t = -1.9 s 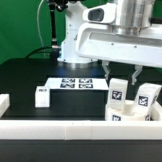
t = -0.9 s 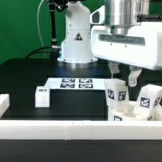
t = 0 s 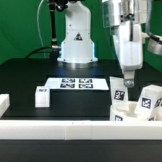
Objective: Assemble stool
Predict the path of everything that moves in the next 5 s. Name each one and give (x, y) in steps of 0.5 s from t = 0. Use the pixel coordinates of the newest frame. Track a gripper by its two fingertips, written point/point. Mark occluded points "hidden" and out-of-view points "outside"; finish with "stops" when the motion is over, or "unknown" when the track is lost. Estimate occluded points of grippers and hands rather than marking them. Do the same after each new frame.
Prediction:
gripper: (129, 83)/(129, 86) (130, 83)/(126, 86) (133, 77)/(128, 83) (131, 75)/(134, 80) (126, 75)/(143, 79) (115, 73)/(145, 74) (113, 74)/(145, 73) (112, 77)/(141, 75) (113, 79)/(137, 76) (114, 86)/(132, 83) (115, 88)/(129, 85)

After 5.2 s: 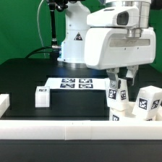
white stool leg: (117, 95) (118, 95) (120, 96) (120, 96) (122, 97) (124, 98) stops
gripper: (117, 88)/(127, 86) (116, 87)/(127, 86) (114, 87)/(129, 87) (113, 87)/(128, 88) (114, 87)/(127, 89) (117, 87)/(124, 90) (120, 87)/(122, 90) (123, 87)/(121, 90) (126, 79)/(124, 84) (120, 81)/(132, 86) (119, 81)/(144, 84)

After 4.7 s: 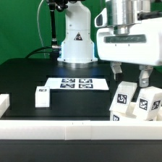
white stool leg: (123, 99) (123, 99) (123, 99) (123, 99) (123, 99) (123, 99) (123, 99) (122, 99) (119, 100) stops
gripper: (121, 81)/(141, 85) (117, 82)/(145, 84) (114, 83)/(145, 82) (112, 84)/(141, 82) (114, 88)/(133, 85) (114, 90)/(126, 85) (116, 90)/(122, 88) (115, 90)/(123, 88) (109, 90)/(124, 89) (109, 89)/(125, 90) (114, 88)/(129, 90)

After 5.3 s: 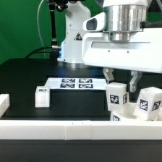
white stool leg: (148, 105) (148, 104) (148, 104) (145, 106) (142, 106) stops
gripper: (115, 88)/(128, 91) (118, 88)/(127, 91) (122, 87)/(126, 90) (125, 88)/(122, 91) (128, 88)/(121, 92) (132, 86)/(121, 92) (119, 70)/(112, 74) (118, 72)/(113, 75) (86, 71)/(88, 73) (80, 73)/(82, 74) (70, 77)/(87, 77)

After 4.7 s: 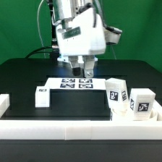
gripper: (76, 75)/(87, 77) (68, 77)/(88, 77) (53, 80)/(82, 80) (45, 81)/(74, 80) (25, 84)/(53, 84) (26, 90)/(54, 90) (31, 91)/(58, 90) (28, 92)/(54, 93) (26, 93)/(51, 95) (27, 90)/(51, 92) (30, 92)/(54, 93)

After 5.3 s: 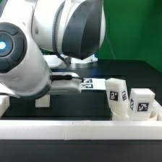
white stool leg: (141, 106) (141, 106) (141, 106) (141, 106) (141, 106) (141, 106) (141, 106) (141, 106) (140, 106) (137, 106) (137, 106)
white stool leg: (43, 96) (43, 96) (44, 95) (53, 75) (63, 71) (71, 68) (81, 72) (105, 64) (113, 65) (131, 66) (145, 72)
gripper: (30, 94)/(55, 93) (34, 95)/(52, 95) (36, 94)/(49, 94) (48, 69)/(61, 72) (45, 79)/(59, 82) (65, 61)/(79, 65) (76, 64)/(90, 67) (101, 53)/(116, 54) (110, 54)/(124, 55) (123, 55)/(138, 55) (136, 59)/(152, 60)

